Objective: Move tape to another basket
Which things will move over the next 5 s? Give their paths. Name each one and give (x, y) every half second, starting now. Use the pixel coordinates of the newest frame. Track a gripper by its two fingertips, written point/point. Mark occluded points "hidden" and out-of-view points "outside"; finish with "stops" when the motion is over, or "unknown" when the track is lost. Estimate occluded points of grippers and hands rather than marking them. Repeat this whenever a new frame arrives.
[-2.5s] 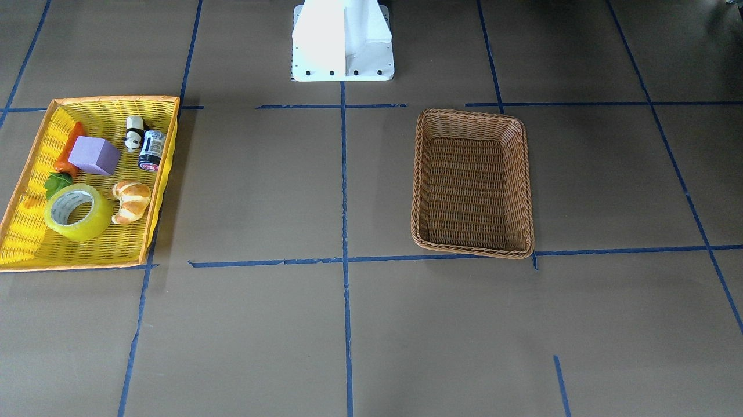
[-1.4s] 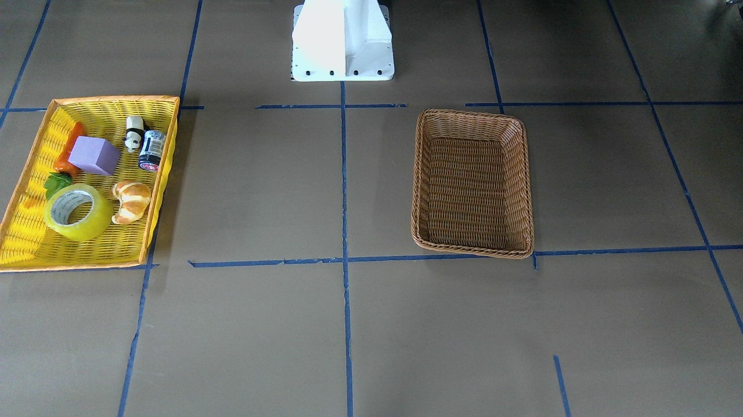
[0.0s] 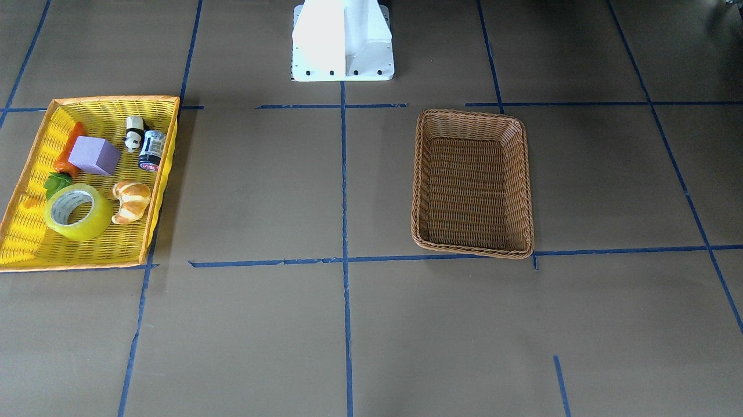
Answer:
yellow tape roll: (79, 212) (79, 212) (79, 212) (79, 212) (79, 212) (79, 212) (78, 213) (77, 214) (79, 210) (85, 197) (92, 183)
robot's right gripper: outside outside outside (44, 193)/outside (65, 213)/(19, 221) (77, 212)/(33, 221) (79, 213)/(36, 221) (71, 218)/(51, 221) (62, 217)/(53, 220) (51, 195)/(41, 198) (71, 187)/(62, 190)

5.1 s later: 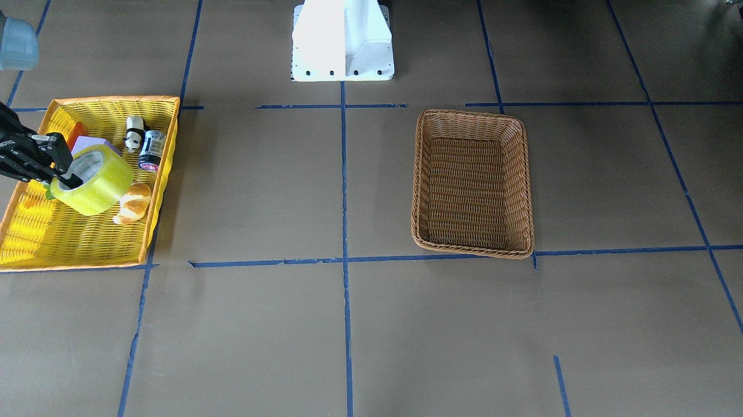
yellow tape roll: (93, 181) (132, 156) (171, 131) (209, 106) (253, 69) (298, 31) (319, 22) (338, 15) (341, 15) stops
robot's left gripper: outside (680, 153)/(645, 150) (568, 148)/(541, 146) (496, 125)/(477, 120) (459, 104)/(451, 89) (423, 76)/(427, 56) (401, 50)/(410, 32) (386, 35)/(395, 16) (369, 25)/(378, 8) (366, 24)/(374, 7) (360, 20)/(368, 3)
robot's right gripper: (79, 187)/(71, 189) (140, 168)/(134, 171) (181, 147)/(176, 151) (213, 118)/(211, 122) (240, 81)/(238, 87) (300, 46)/(299, 52) (327, 24)/(326, 31) (337, 26)/(335, 32) (341, 27)/(339, 34) stops

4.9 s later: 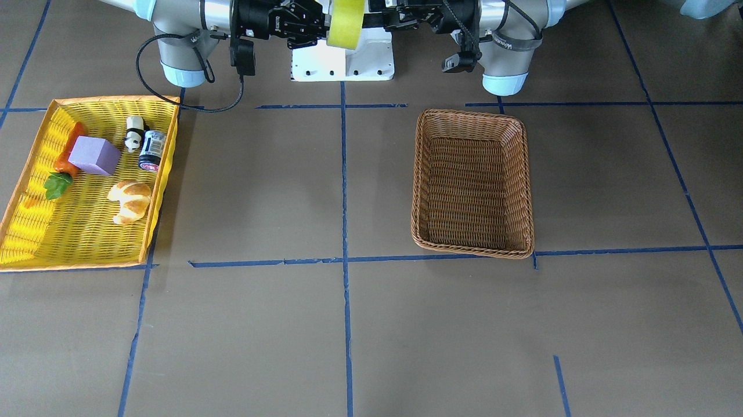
yellow tape roll: (346, 16) (346, 16) (347, 15) (349, 16) (351, 16) (353, 17) (374, 24) (397, 32) (418, 59) (438, 95) (450, 117)
robot's left gripper: (361, 20)/(368, 4) (352, 15)/outside (349, 14)/(357, 0) (346, 13)/(352, 2) (345, 12)/(348, 6) (345, 11)/(347, 7) (352, 5)/(353, 1) (391, 16)/(393, 12) (409, 61)/(409, 56) (425, 91)/(421, 87) (447, 123)/(440, 121)
robot's right gripper: (344, 27)/(342, 33) (345, 26)/(344, 32) (346, 26)/(345, 32) (347, 26)/(345, 31) (347, 24)/(344, 33) (343, 14)/(337, 40) (340, 13)/(333, 41) (325, 20)/(320, 50) (317, 74)/(299, 102) (294, 115)/(258, 136) (246, 154)/(201, 166)

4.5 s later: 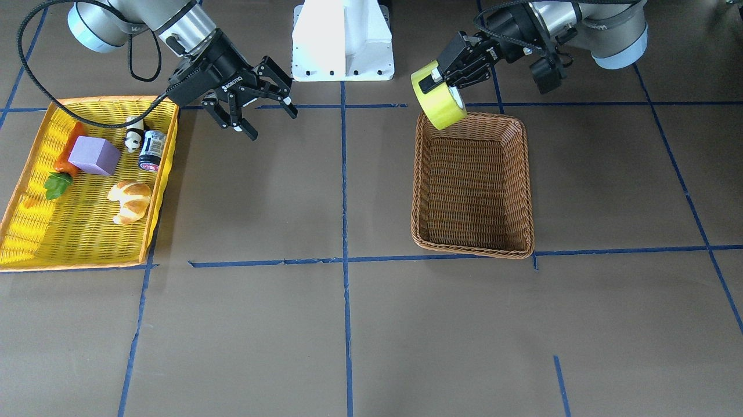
yellow tape roll: (439, 96) (450, 117) (461, 139) (472, 160) (474, 168) (474, 175) stops
robot's left gripper: (426, 92)/(422, 89) (448, 124)/(441, 122) (448, 144)/(440, 143) (454, 162)/(446, 162) (460, 169)/(451, 169) (488, 169)/(453, 170) (540, 165)/(496, 163) (627, 152)/(582, 145) (715, 149)/(671, 140) outside/(734, 145) outside
robot's right gripper: (293, 117)/(256, 137) (244, 155)/(199, 167) (196, 173)/(146, 183) (151, 169)/(99, 182) (130, 169)/(77, 182) (104, 173)/(50, 187) (30, 190)/outside outside outside outside outside

